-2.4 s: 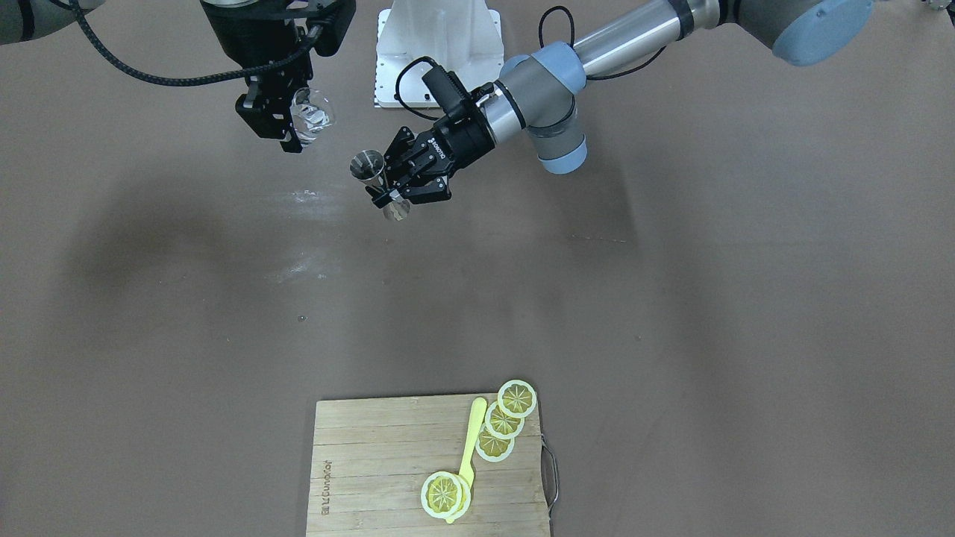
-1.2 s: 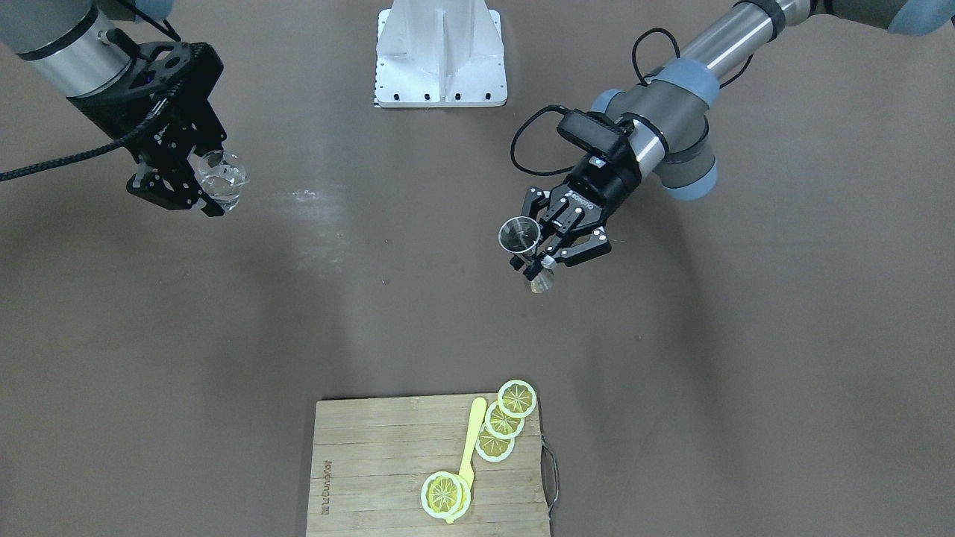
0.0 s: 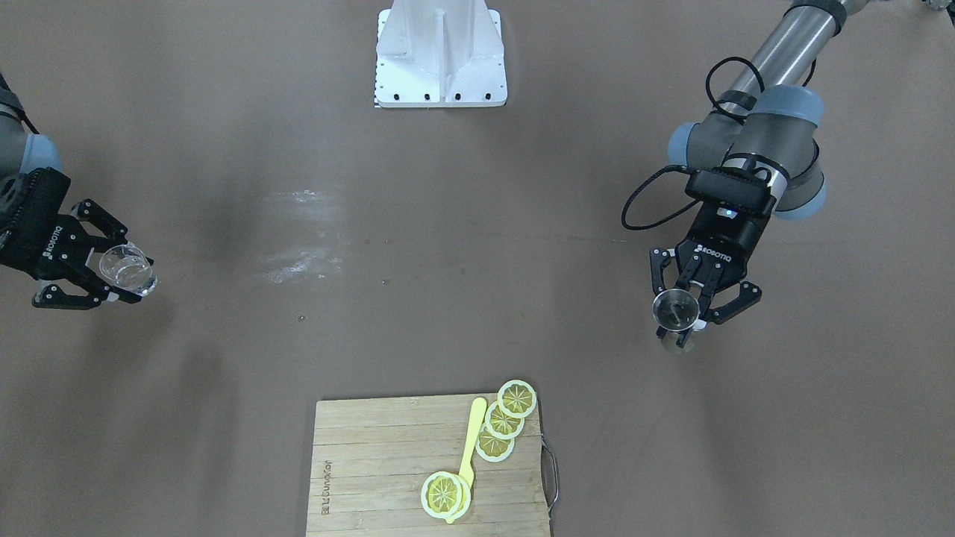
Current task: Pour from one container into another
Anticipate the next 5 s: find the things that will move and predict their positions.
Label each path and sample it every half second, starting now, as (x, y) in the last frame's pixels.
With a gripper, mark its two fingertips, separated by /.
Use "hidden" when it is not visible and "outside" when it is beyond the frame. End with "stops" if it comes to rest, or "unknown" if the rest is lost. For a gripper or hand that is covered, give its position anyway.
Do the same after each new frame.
small clear glass cup: (128, 273) (126, 273) (143, 272) (197, 271) (233, 269) (242, 265) (244, 270) (243, 276) (244, 281) (244, 286) (246, 290)
steel jigger: (677, 315) (712, 334) (737, 344) (745, 337) (749, 323) (748, 298) (748, 291) (748, 288) (745, 285) (741, 282) (731, 278)
robot's left gripper: (678, 348)/(663, 340) (704, 369)/(687, 363) (749, 381)/(731, 378) (764, 369)/(748, 370) (751, 341)/(736, 344) (756, 318)/(743, 322) (746, 308)/(735, 313) (764, 305)/(754, 311) (765, 302)/(756, 308) (758, 298)/(749, 303) (736, 291)/(727, 296)
robot's right gripper: (149, 267)/(138, 298) (137, 261)/(124, 291) (177, 269)/(162, 298) (233, 264)/(219, 291) (261, 267)/(250, 293) (263, 258)/(257, 284) (260, 264)/(254, 290) (258, 276)/(250, 302) (258, 282)/(249, 308) stops

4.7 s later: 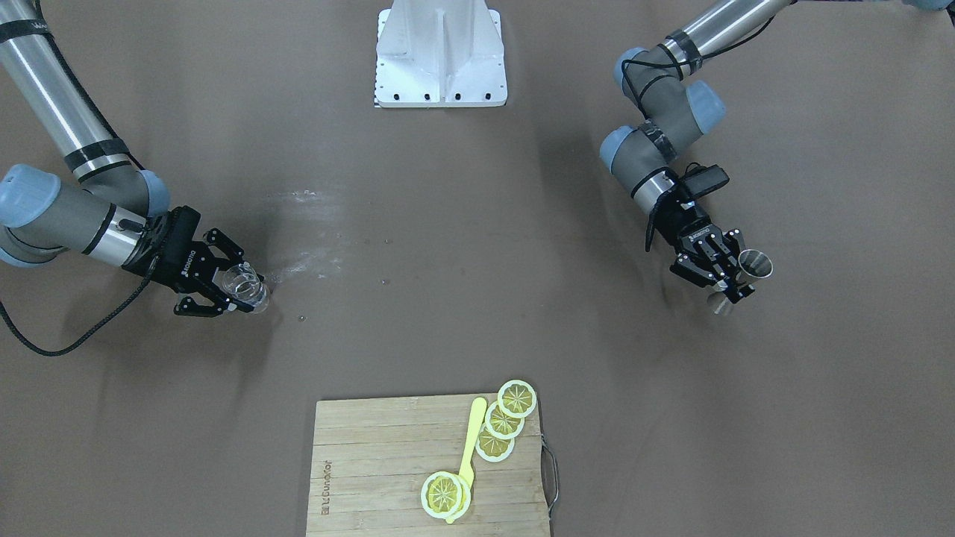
steel jigger: (740, 280) (725, 276) (709, 271) stops
robot's left gripper: (749, 295)/(740, 301) (730, 289)/(720, 294) (716, 285)/(707, 289) (713, 283)/(703, 288) (713, 283)/(703, 288) (713, 283)/(703, 288) (714, 283)/(704, 287) (714, 283)/(704, 288) (715, 282)/(702, 288) (720, 275)/(690, 289) (724, 267)/(681, 286)
robot's right gripper: (260, 284)/(251, 310) (264, 287)/(256, 313) (265, 284)/(253, 317) (264, 274)/(247, 322) (265, 269)/(246, 319) (239, 273)/(213, 328) (205, 295)/(169, 353) (162, 320)/(111, 372) (93, 347)/(24, 384) outside outside

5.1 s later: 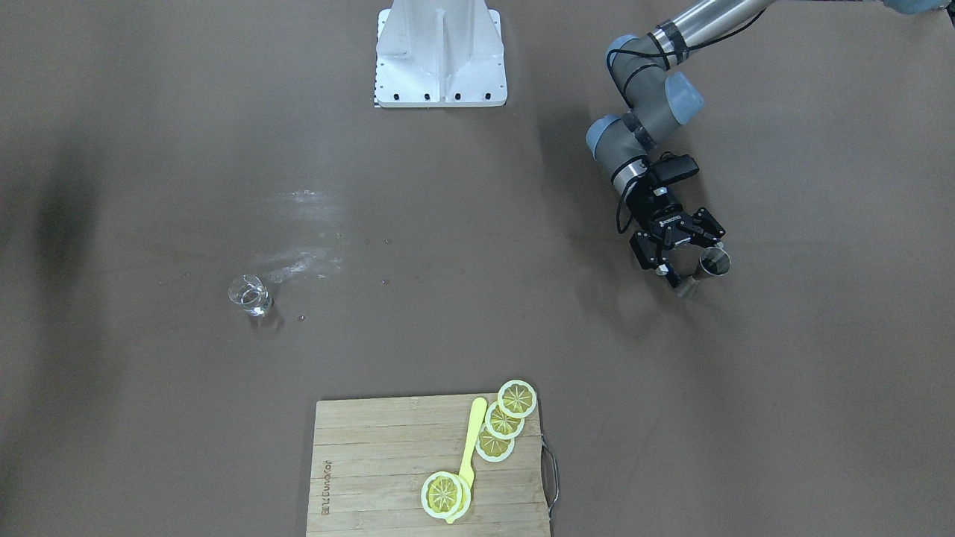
robot's left gripper: (723, 267)/(680, 285) (717, 255)/(673, 271) (719, 233)/(672, 246) (733, 208)/(684, 219) (738, 193)/(686, 205) (736, 188)/(683, 199) (740, 187)/(687, 199) (743, 186)/(684, 199) (775, 198)/(705, 208) (825, 238)/(743, 240) (880, 279)/(796, 272)

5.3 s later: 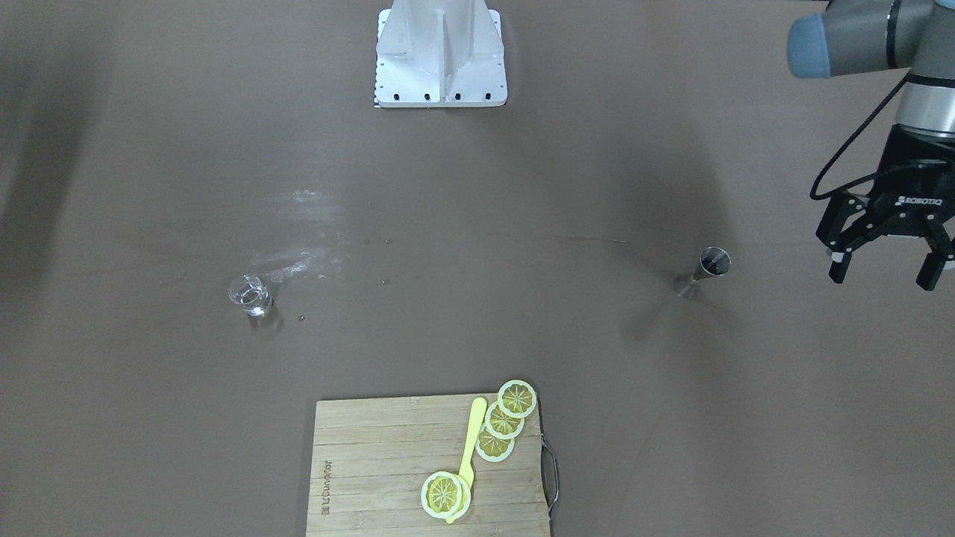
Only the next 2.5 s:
robot's left gripper: (917, 290)/(836, 283) (954, 278)/(891, 281) outside/(932, 262) outside/(954, 248) outside outside

